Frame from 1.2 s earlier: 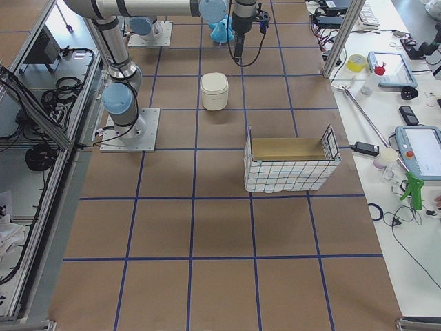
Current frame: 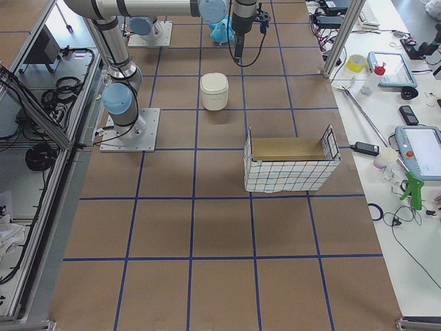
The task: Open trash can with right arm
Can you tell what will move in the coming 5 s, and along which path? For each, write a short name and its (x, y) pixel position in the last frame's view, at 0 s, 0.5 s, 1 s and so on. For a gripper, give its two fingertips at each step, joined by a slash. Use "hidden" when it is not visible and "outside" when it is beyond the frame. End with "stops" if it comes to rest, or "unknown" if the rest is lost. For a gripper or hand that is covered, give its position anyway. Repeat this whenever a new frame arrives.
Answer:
robot's right gripper: (237, 47)/(237, 62) (237, 47)/(236, 61) (237, 46)/(236, 60) (233, 43)/(232, 55) (217, 61)/(217, 62) (211, 73)/(211, 73) (215, 80)/(215, 80) (216, 83)/(216, 83) (215, 85)/(215, 85) (214, 80)/(214, 80) (219, 63)/(219, 64)

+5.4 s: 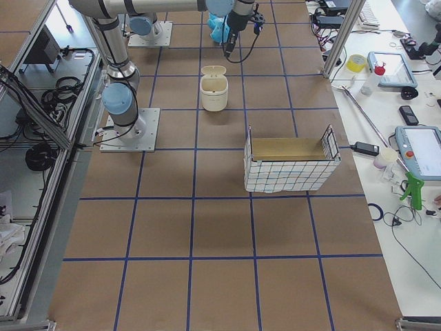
robot's right gripper: (227, 53)/(226, 56) (245, 44)/(245, 56) (246, 43)/(246, 57) (238, 43)/(238, 57) (238, 44)/(237, 58) (236, 43)/(235, 56) (237, 41)/(236, 54) (240, 44)/(240, 57) (239, 44)/(239, 57) (232, 43)/(232, 57) (231, 43)/(231, 57)

